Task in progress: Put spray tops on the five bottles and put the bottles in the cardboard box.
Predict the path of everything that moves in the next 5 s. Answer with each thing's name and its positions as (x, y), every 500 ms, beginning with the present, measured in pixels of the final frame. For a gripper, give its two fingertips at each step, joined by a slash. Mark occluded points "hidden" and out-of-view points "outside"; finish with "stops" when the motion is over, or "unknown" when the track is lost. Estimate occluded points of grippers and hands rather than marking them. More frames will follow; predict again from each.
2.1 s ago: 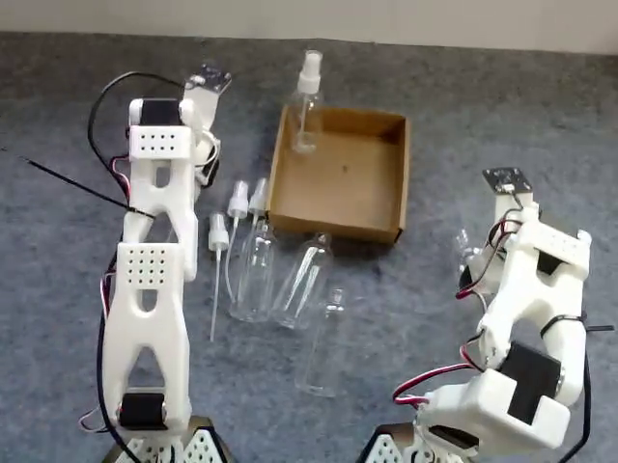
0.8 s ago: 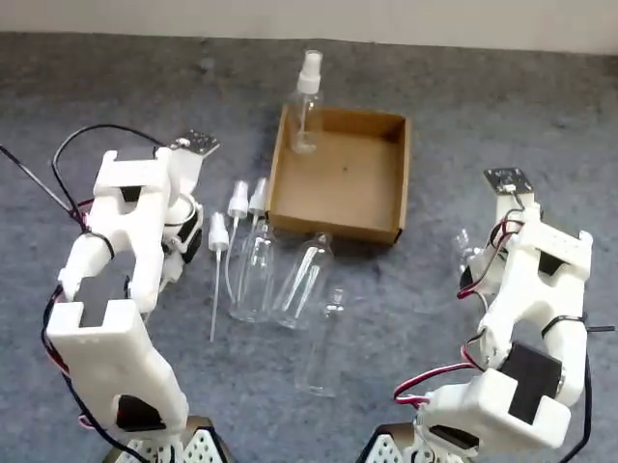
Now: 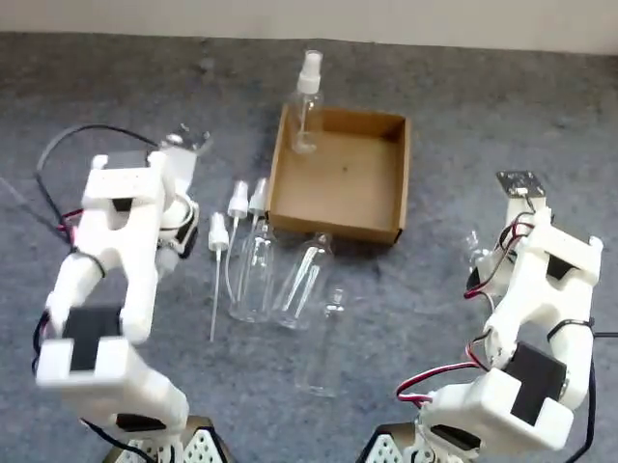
white spray top: (156, 282) (178, 295) (183, 299) (183, 299) (183, 299) (174, 266) (159, 210) (143, 154) (150, 155) (179, 194) (177, 188)
clear plastic bottle: (488, 277) (501, 279) (501, 279) hidden hidden hidden hidden (289, 253) (262, 276) (261, 278) (264, 281)
left gripper: (159, 251)/(181, 255) (178, 258)/(199, 262) (182, 262)/(204, 266) (182, 262)/(204, 266) (182, 262)/(204, 266) (165, 231)/(191, 230) (137, 177)/(169, 170) (108, 124)/(147, 110) (100, 135)/(140, 114) (136, 177)/(177, 161) (128, 170)/(170, 152)
right gripper: (470, 287)/(506, 273) (482, 287)/(519, 275) (480, 283)/(518, 274) (499, 276)/(536, 274) (507, 279)/(546, 278) (454, 273)/(495, 269) (366, 262)/(407, 251) (278, 251)/(319, 233) (232, 268)/(274, 246) (231, 275)/(272, 252) (234, 281)/(274, 256)

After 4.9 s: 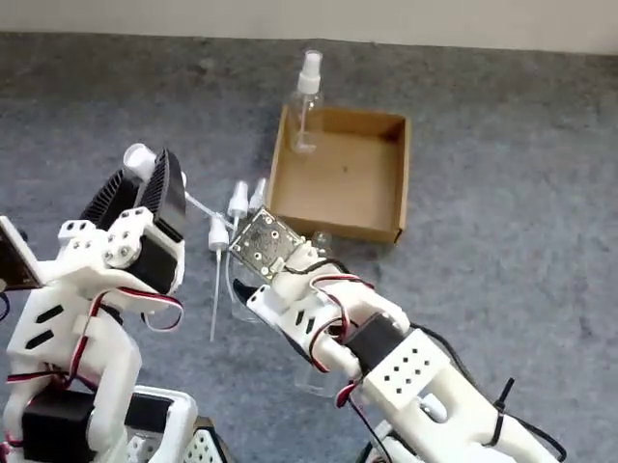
white spray top: (175, 186) (188, 197) (193, 208) (157, 204) (191, 204) (190, 200) (165, 192) (168, 210) (213, 223) (249, 245) (269, 245)
clear plastic bottle: (264, 281) (264, 280) (266, 277) (267, 278) (267, 278) (268, 278) (269, 278) (271, 285) (271, 285) (273, 284) (281, 275)
left gripper: (125, 169)/(166, 150) (143, 179)/(183, 162) (145, 191)/(182, 174) (99, 188)/(141, 167) (141, 183)/(182, 168) (141, 179)/(184, 165) (115, 176)/(159, 161) (114, 191)/(160, 178) (172, 199)/(213, 190) (218, 215)/(252, 210) (240, 216)/(272, 217)
right gripper: (234, 281)/(274, 256) (235, 280)/(275, 255) (238, 276)/(279, 254) (238, 278)/(280, 255) (238, 278)/(280, 255) (239, 278)/(281, 255) (241, 278)/(282, 255) (245, 287)/(286, 262) (245, 287)/(286, 262) (246, 285)/(287, 261) (258, 281)/(297, 258)

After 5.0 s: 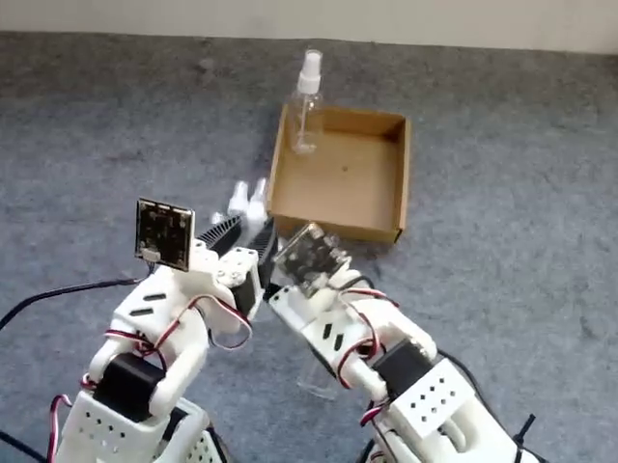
white spray top: (269, 245) (276, 241) (308, 162) (268, 138) (272, 172) (336, 115) (360, 102) (359, 110) (361, 112) (364, 113) (366, 114)
clear plastic bottle: (281, 275) (289, 268) (313, 190) (277, 169) (278, 197) (335, 136) (357, 121) (356, 128) (357, 129) stops
left gripper: (240, 216)/(272, 217) (245, 211)/(277, 212) (202, 207)/(254, 205) (235, 213)/(280, 231) (240, 209)/(284, 241) (227, 212)/(276, 229) (223, 213)/(273, 223) stops
right gripper: (258, 281)/(297, 258) (267, 271)/(306, 250) (282, 183)/(327, 167) (240, 157)/(292, 140) (240, 188)/(291, 166) (309, 125)/(352, 116) (337, 107)/(376, 103) (337, 113)/(375, 109) (338, 113)/(376, 109) stops

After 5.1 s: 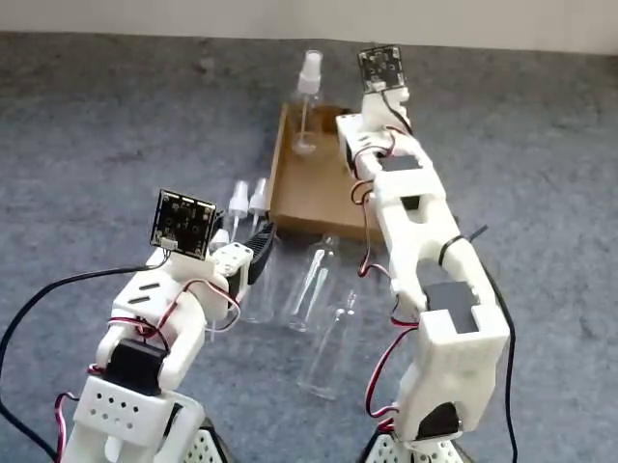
white spray top: (367, 114) (362, 115) (360, 116) (362, 113) (367, 108) (372, 102) (374, 104) (370, 113) stops
right gripper: (343, 111)/(381, 109) (338, 119)/(377, 112) (337, 121)/(375, 113) (338, 117)/(377, 111) (341, 108)/(381, 103) (345, 99)/(385, 96) (347, 101)/(387, 98) (345, 114)/(385, 108) (344, 121)/(392, 109) (342, 122)/(404, 105) (344, 112)/(409, 94)

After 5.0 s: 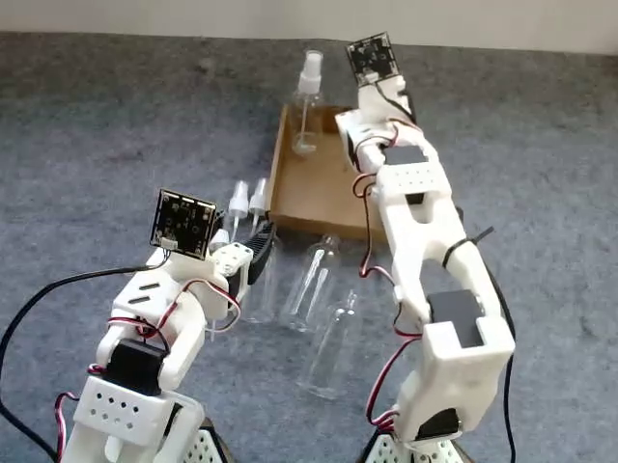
clear plastic bottle: (330, 346) (330, 346) (330, 346) (330, 346) (330, 346) (330, 346) (341, 353) (365, 353) (453, 310) (525, 283) (535, 278)
left gripper: (223, 212)/(274, 223) (223, 212)/(274, 223) (223, 212)/(274, 221) (162, 249)/(208, 256) (161, 282)/(202, 289) (165, 289)/(204, 295) stops
right gripper: (344, 112)/(409, 94) (347, 95)/(415, 85) (356, 110)/(428, 99) (366, 194)/(433, 176) (340, 268)/(399, 246) (321, 310)/(376, 286) (318, 350)/(362, 332) (343, 356)/(381, 343) (431, 313)/(471, 308) (503, 288)/(541, 285) (512, 285)/(551, 282)

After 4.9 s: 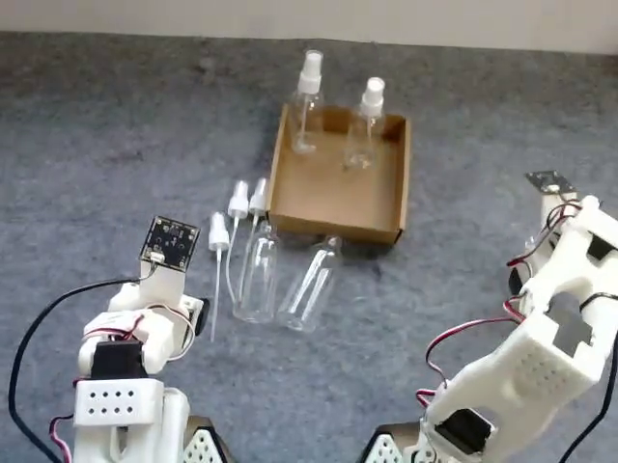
clear plastic bottle: (538, 280) (525, 270) (526, 253) hidden hidden hidden hidden hidden hidden hidden hidden
white spray top: (217, 268) (217, 268) (217, 268) (217, 268) (217, 268) (217, 268) (217, 268) (217, 268) (217, 268) (217, 268) (201, 269)
left gripper: (167, 292)/(206, 299) (167, 292)/(206, 299) (167, 292)/(206, 299) (167, 292)/(206, 299) (167, 292)/(206, 299) (167, 292)/(206, 299) (167, 292)/(206, 299) (162, 266)/(203, 271) (154, 222)/(199, 225) (196, 224)/(233, 227) (198, 234)/(219, 238)
right gripper: (515, 287)/(553, 285) (503, 277)/(542, 273) (505, 258)/(544, 258) (508, 266)/(550, 266) (511, 270)/(555, 272) (516, 269)/(561, 272) (525, 248)/(565, 251) (519, 244)/(558, 245) (503, 251)/(543, 249) (504, 253)/(544, 251) (507, 255)/(547, 253)

